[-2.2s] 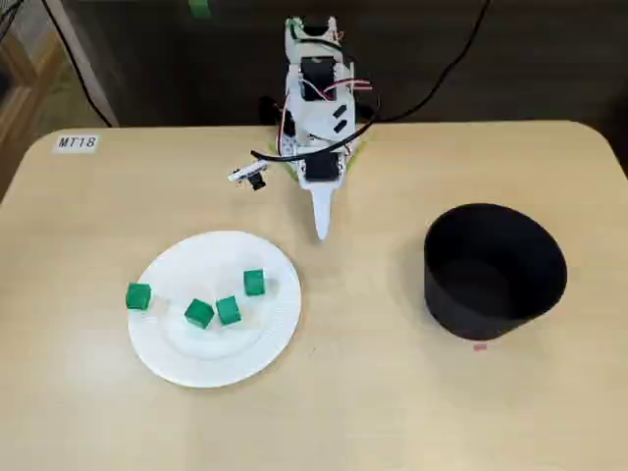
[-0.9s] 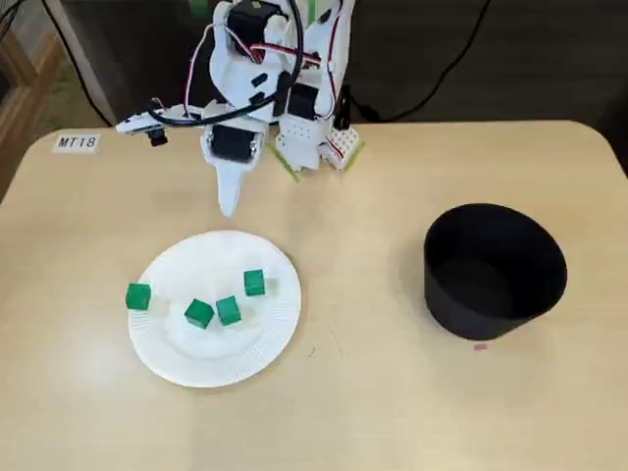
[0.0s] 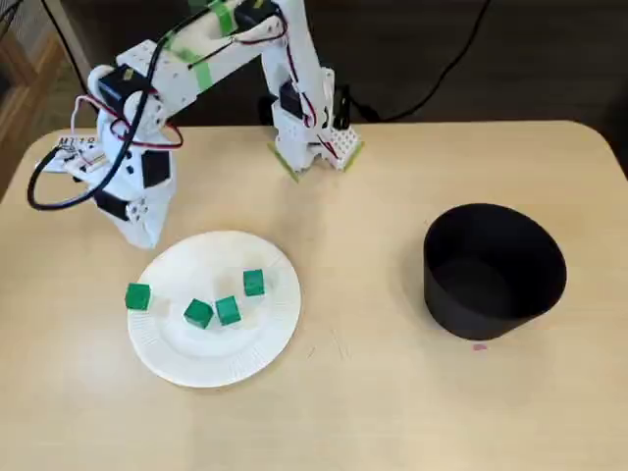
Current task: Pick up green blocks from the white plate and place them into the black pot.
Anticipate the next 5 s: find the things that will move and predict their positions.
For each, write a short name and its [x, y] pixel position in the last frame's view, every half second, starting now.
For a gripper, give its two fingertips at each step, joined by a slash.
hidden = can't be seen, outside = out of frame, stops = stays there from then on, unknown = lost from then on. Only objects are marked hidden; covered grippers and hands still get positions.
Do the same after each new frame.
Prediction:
green block: [138, 296] [138, 296] [138, 296] [138, 296] [138, 296] [139, 296] [139, 299] [159, 313] [289, 291] [470, 235] [495, 243]
white robot gripper: [147, 248]/[154, 243] [124, 290]/[146, 251] [121, 302]/[146, 257] [119, 314]/[146, 264] [122, 324]/[147, 272] [130, 323]/[149, 279] [132, 319]/[147, 286] [153, 330]/[169, 300] [292, 307]/[292, 276] [488, 250]/[462, 225] [490, 247]/[469, 227]

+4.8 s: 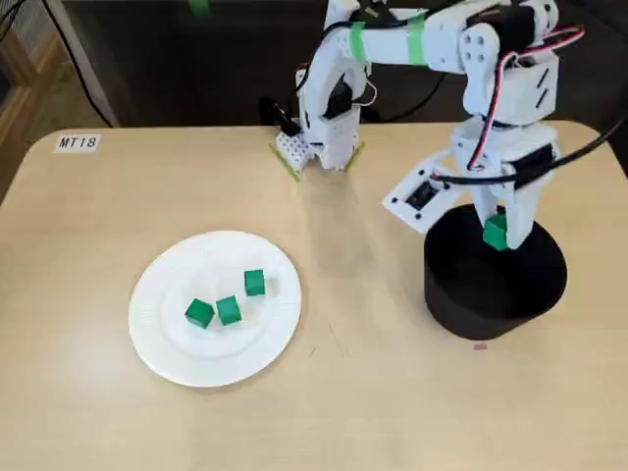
green block: [498, 233] [492, 259] [486, 285] [485, 290] stops
green block: [199, 314] [199, 314] [199, 314] [199, 314] [199, 314] [199, 314] [199, 314] [199, 315] [199, 318] [217, 343] [346, 208]
white robot gripper: [514, 247]/[490, 225] [453, 245]/[438, 230] [392, 244]/[387, 235] [263, 246]/[265, 240] [214, 265]/[221, 258] [203, 286]/[215, 275] [195, 307]/[212, 290] [189, 319]/[209, 300] [189, 322]/[207, 304] [200, 362]/[224, 325] [339, 222]/[337, 198]

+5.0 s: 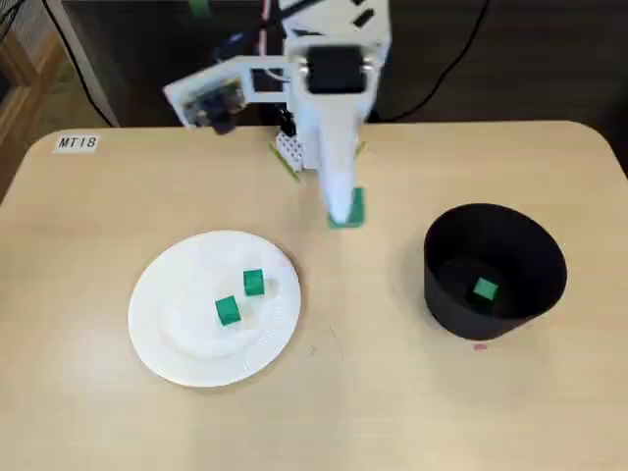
green block: [346, 208] [484, 207] [515, 230] [484, 257] [447, 283] stops
green block: [254, 283] [254, 283] [254, 283] [254, 283] [254, 283] [254, 283] [254, 283] [254, 283] [254, 282] [252, 279] [277, 261]
white robot gripper: [339, 222]/[337, 198] [500, 222]/[473, 210] [533, 246]/[503, 232] [504, 251]/[484, 239] [438, 249]/[433, 242] [351, 269]/[352, 252] [265, 289]/[270, 263] [250, 297]/[256, 266] [253, 300]/[257, 268] [250, 294]/[255, 269] [280, 275]/[276, 250]

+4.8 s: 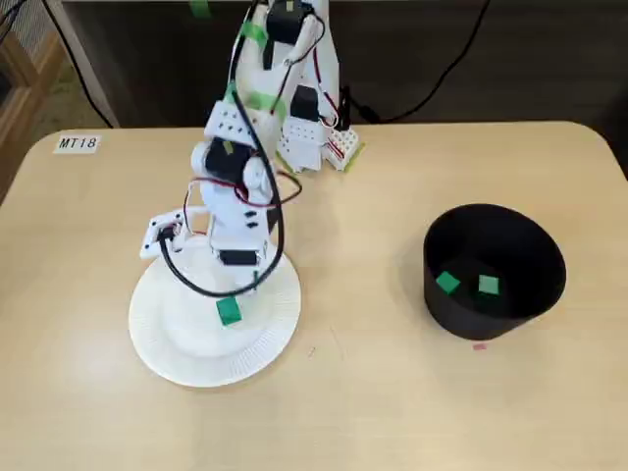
green block: [248, 279] [321, 235] [522, 253] [488, 276] [482, 293] [477, 310] [469, 309] stops
white robot gripper: [246, 293]/[251, 269] [330, 246]/[314, 222] [547, 263]/[508, 246] [504, 287]/[479, 265] [513, 283]/[478, 260] [522, 279]/[477, 256] [340, 278]/[329, 267] [237, 291]/[241, 279] [239, 296]/[243, 282] [246, 306]/[236, 280] [242, 318]/[228, 288]

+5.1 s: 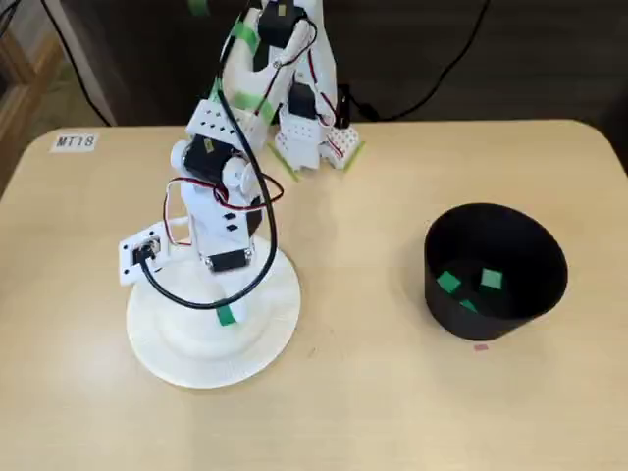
green block: [228, 310] [222, 301] [219, 303] [227, 305] [250, 311] [360, 288] [500, 235] [519, 235] [490, 316] stops
white robot gripper: [240, 321]/[227, 289] [233, 311]/[221, 288] [230, 313]/[219, 289] [237, 315]/[226, 291] [262, 322]/[250, 296] [378, 295]/[359, 271] [522, 236]/[494, 220] [541, 236]/[510, 221] [498, 219]/[490, 214] [334, 120]/[327, 115] [334, 238]/[333, 234]

